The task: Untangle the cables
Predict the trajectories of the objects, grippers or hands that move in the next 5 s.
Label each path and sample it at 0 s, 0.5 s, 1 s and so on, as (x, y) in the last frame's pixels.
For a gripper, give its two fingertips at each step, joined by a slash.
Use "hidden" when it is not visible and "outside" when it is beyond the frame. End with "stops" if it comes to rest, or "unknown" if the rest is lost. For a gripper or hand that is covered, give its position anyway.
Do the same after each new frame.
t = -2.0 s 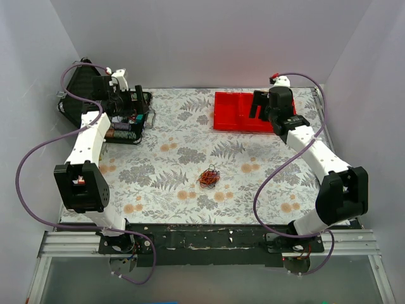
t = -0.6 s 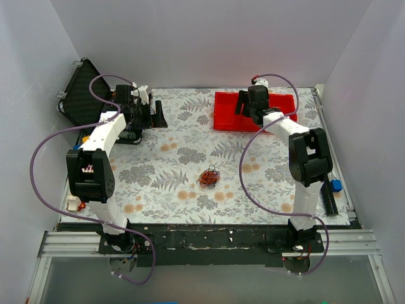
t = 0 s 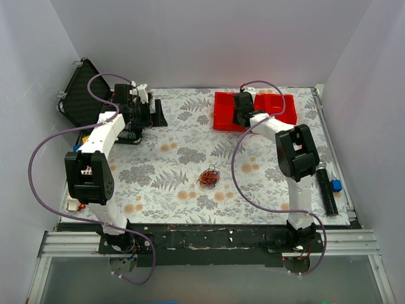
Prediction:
red three-compartment tray: (254, 111) (237, 127) (221, 140) (216, 141) stops
robot's left gripper: (149, 126)/(167, 125) (149, 128)/(167, 127) (148, 138)/(166, 138) (155, 145)/(173, 148) (162, 144)/(179, 148) (165, 141)/(183, 152) (191, 162)/(202, 180) (202, 169)/(209, 179) (203, 173)/(207, 177) (206, 177)/(207, 178) (206, 175)/(207, 176)
robot's right gripper: (237, 119)/(243, 119) (222, 137)/(227, 137) (205, 150)/(210, 150) (195, 152)/(207, 151) (204, 165)/(214, 162) (208, 182)/(211, 181) (214, 184)/(224, 178) (230, 183)/(239, 181) (226, 184)/(234, 181) (221, 187)/(228, 184) (215, 183)/(218, 181)

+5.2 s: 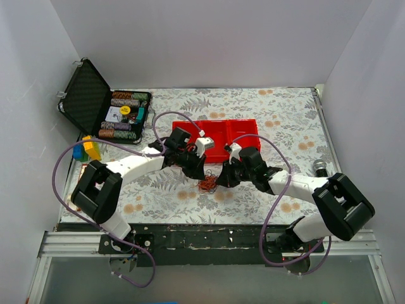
tangle of thin cables: (208, 182) (216, 180) (209, 178) (203, 180) (196, 182) (190, 191) stops
thin orange cable: (208, 184) (216, 181) (210, 179) (203, 181) (197, 184) (190, 193) stops
thin orange cable: (208, 184) (216, 181) (210, 179) (203, 181) (197, 184) (190, 193) stops
robot's left gripper: (204, 178)/(205, 179) (200, 164)/(200, 165) (186, 122)/(187, 123) (192, 140)/(192, 141) (193, 167)/(193, 168) (191, 176)/(191, 177) (188, 173)/(188, 173) (187, 173)/(187, 173) (186, 172)/(186, 172) (184, 170)/(185, 170) (182, 169)/(183, 170)
robot's right gripper: (216, 182)/(216, 182) (228, 188)/(228, 188) (238, 192)/(238, 192) (227, 176)/(230, 174) (221, 182)/(226, 178) (211, 193)/(219, 184) (200, 194)/(205, 184) (194, 193)/(197, 186) (194, 193)/(194, 192) (197, 195)/(197, 195) (199, 196)/(200, 194)

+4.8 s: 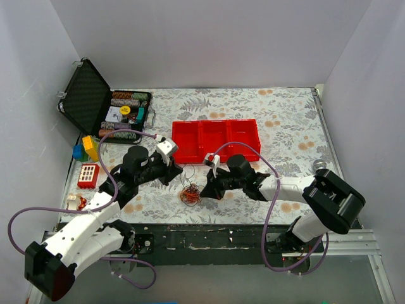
tangle of thin cables: (190, 193) (190, 191) (191, 191) (195, 190) (202, 182) (198, 162) (202, 168) (208, 177) (208, 185) (202, 184) (197, 187)
thin orange cable: (190, 195) (190, 193) (190, 193) (195, 191) (204, 183) (203, 167) (208, 174) (214, 181) (217, 187) (215, 184) (209, 185)
thin orange cable: (190, 195) (190, 193) (190, 193) (195, 191) (205, 185) (205, 172) (211, 178) (218, 185) (221, 189) (219, 186) (212, 186)
robot's left gripper: (182, 169)/(183, 170) (182, 169)/(183, 170) (183, 170)/(184, 171) (183, 161)/(184, 162) (180, 121)/(180, 122) (153, 72)/(155, 73) (54, 3)/(57, 3) outside (126, 42)/(128, 43) (174, 145)/(178, 155) (201, 168)/(200, 191)
robot's right gripper: (200, 195)/(200, 195) (196, 199)/(200, 190) (190, 191)/(192, 187) (201, 194)/(201, 194) (216, 199)/(216, 199) (223, 196)/(223, 196) (228, 197)/(228, 197) (232, 195)/(232, 195) (246, 193)/(246, 193) (238, 184)/(238, 184) (227, 184)/(227, 184)

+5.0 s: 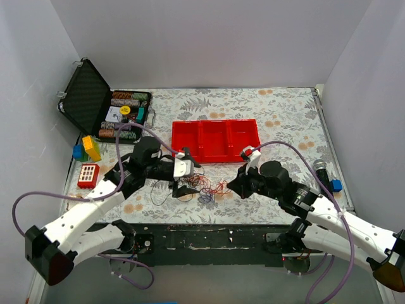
tangle of thin cables: (197, 187) (194, 188) (193, 189) (194, 188) (194, 188) (193, 187) (195, 185) (196, 184) (197, 183) (214, 181) (205, 195)
thin orange cable: (209, 185) (209, 184) (210, 184) (210, 184) (210, 183) (209, 181) (210, 177) (212, 173) (210, 147) (201, 121) (172, 85)
thin orange cable: (212, 186) (212, 185) (212, 184) (212, 184) (212, 184) (210, 185) (211, 183) (212, 180) (208, 179) (224, 176) (215, 194)
robot's left gripper: (201, 168)/(200, 191) (216, 177)/(216, 185) (218, 175)/(218, 182) (213, 160)/(216, 177) (212, 169)/(214, 179) (215, 167)/(215, 168) (215, 151)/(216, 152) (216, 145)/(217, 146) (211, 107)/(212, 108) (191, 53)/(192, 55) (152, 20)/(154, 22)
robot's right gripper: (227, 184)/(227, 184) (221, 178)/(221, 178) (219, 175)/(219, 175) (220, 176)/(220, 176) (220, 176)/(220, 176) (217, 179)/(224, 171) (217, 183)/(229, 171) (209, 176)/(215, 171) (219, 190)/(219, 190) (225, 198)/(225, 198) (227, 198)/(227, 198)

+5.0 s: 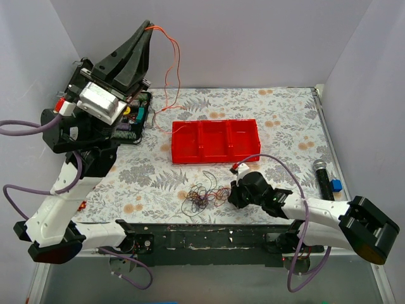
thin orange cable: (170, 83) (195, 104) (194, 105) (187, 121) (187, 99) (189, 128) (188, 137) (186, 140) stops
robot's left gripper: (150, 20)/(153, 22) (187, 80)/(188, 80) (178, 73)/(180, 74) (176, 85)/(177, 85) (171, 65)/(172, 65) (175, 94)/(176, 95) (173, 101)/(174, 102) (172, 112)/(173, 113) (177, 116)/(187, 126) (189, 113)/(203, 131) (219, 162)/(221, 184)
robot's right gripper: (228, 198)/(228, 198) (226, 192)/(226, 192) (227, 190)/(227, 190) (228, 190)/(228, 190) (228, 192)/(228, 192) (228, 192)/(228, 192) (228, 192)/(228, 192) (229, 193)/(229, 193) (229, 193)/(229, 193) (229, 193)/(229, 193) (227, 187)/(227, 187)

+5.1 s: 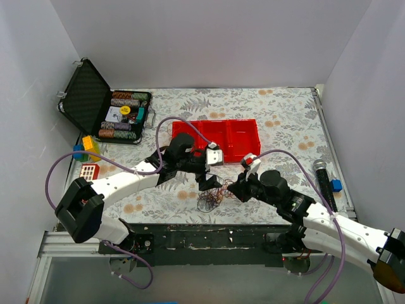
thin orange cable: (220, 192) (221, 192) (220, 192) (220, 188) (222, 180) (222, 165) (222, 150) (220, 132) (208, 104) (195, 77) (186, 57)
robot's left gripper: (221, 164)/(222, 186) (227, 184)/(226, 194) (224, 179)/(225, 185) (224, 178)/(224, 179) (218, 166)/(219, 167) (220, 135)/(221, 136) (223, 124)/(224, 125) (221, 99)/(223, 101) (221, 69)/(222, 70) (186, 15)/(188, 16) outside
robot's right gripper: (227, 187)/(227, 187) (228, 188)/(228, 188) (228, 188)/(229, 187) (227, 193)/(238, 185) (229, 178)/(242, 168) (237, 175)/(253, 165) (227, 190)/(241, 180) (217, 184)/(230, 173) (204, 184)/(216, 173) (204, 190)/(214, 181) (211, 195)/(219, 188)

